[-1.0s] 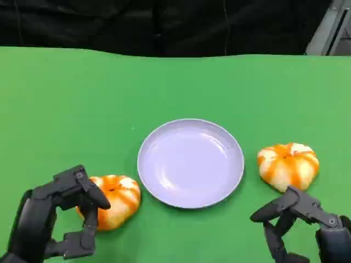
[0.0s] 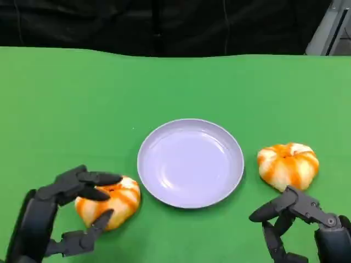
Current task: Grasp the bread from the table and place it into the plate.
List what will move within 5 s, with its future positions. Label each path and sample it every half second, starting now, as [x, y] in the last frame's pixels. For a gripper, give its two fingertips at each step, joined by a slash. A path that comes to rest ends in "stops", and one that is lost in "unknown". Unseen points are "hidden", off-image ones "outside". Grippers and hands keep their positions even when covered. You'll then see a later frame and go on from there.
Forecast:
orange-striped bread bun: [108, 202] [108, 202] [107, 200] [107, 194] [117, 181] [146, 161] [178, 148] [184, 158] [185, 175] stops
left gripper: [112, 210]/[121, 178] [108, 229]/[113, 161] [110, 226]/[125, 173] [117, 210]/[131, 179] [127, 196]/[141, 169] [153, 180]/[171, 151] [184, 166]/[203, 136] [184, 178]/[209, 130] [177, 191]/[195, 136] [145, 215]/[159, 178] [112, 238]/[124, 219]
right gripper: [265, 222]/[249, 219] [260, 221]/[244, 218] [259, 220]/[243, 217] [258, 221]/[242, 218] [258, 222]/[242, 218] [258, 223]/[241, 220] [257, 227]/[240, 223] [254, 227]/[238, 224] [254, 227]/[239, 223] [256, 226]/[241, 222] [258, 225]/[243, 221]

